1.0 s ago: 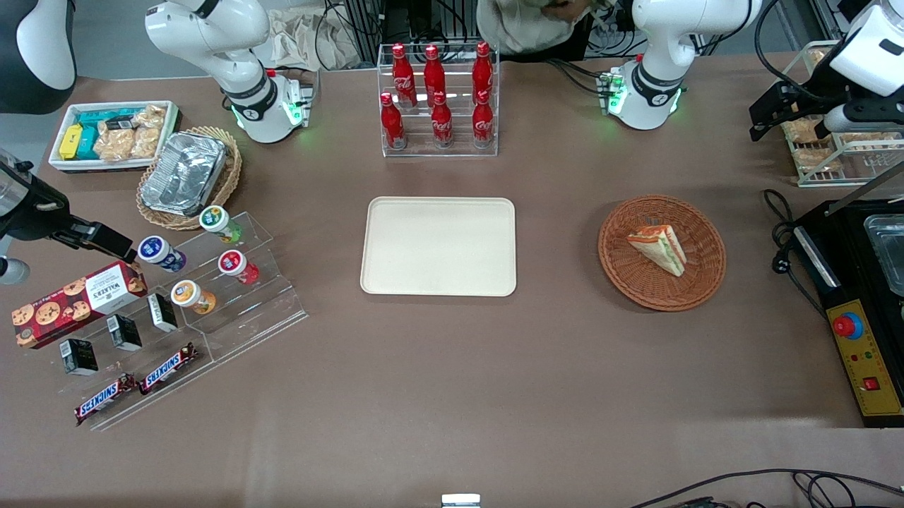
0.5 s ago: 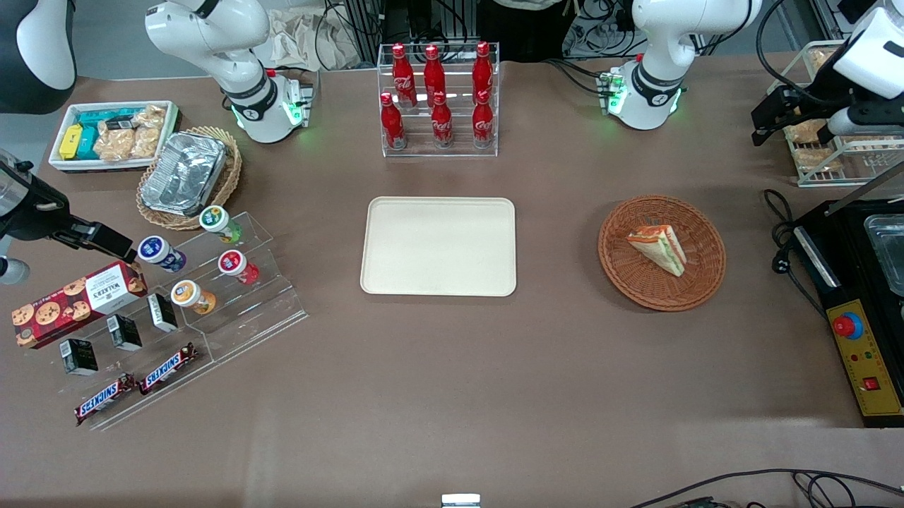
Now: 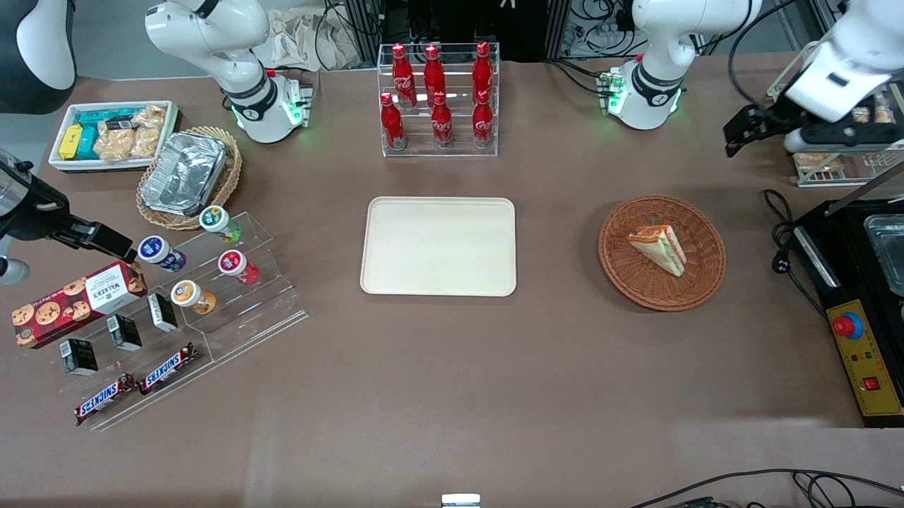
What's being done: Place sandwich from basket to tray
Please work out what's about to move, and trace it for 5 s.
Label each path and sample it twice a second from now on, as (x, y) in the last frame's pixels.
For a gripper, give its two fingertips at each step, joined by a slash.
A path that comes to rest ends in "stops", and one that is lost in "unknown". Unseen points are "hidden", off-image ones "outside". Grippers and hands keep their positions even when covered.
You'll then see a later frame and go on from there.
wrapped triangular sandwich: (660, 248) (660, 248) (660, 248) (660, 248) (660, 248) (661, 245) (653, 226) (605, 211) (546, 215) (510, 229) (488, 232)
gripper: (728, 153)/(782, 152) (696, 181)/(739, 172) (673, 223)/(708, 207) (656, 241)/(686, 223) (651, 250)/(678, 231) (652, 250)/(669, 236) (660, 227)/(671, 219) (590, 195)/(601, 192) (535, 199)/(547, 198) (498, 219)/(508, 218) (474, 216)/(484, 215)

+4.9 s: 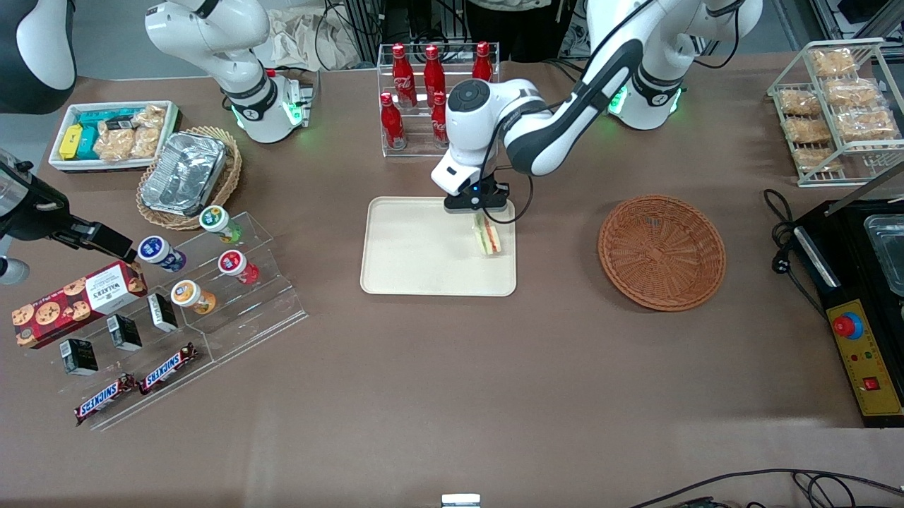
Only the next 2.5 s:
gripper: (474, 215)/(485, 214) (481, 227)/(492, 227) (486, 233)/(517, 230) (529, 229)/(571, 221) (628, 212)/(679, 207) (716, 180)/(768, 184)

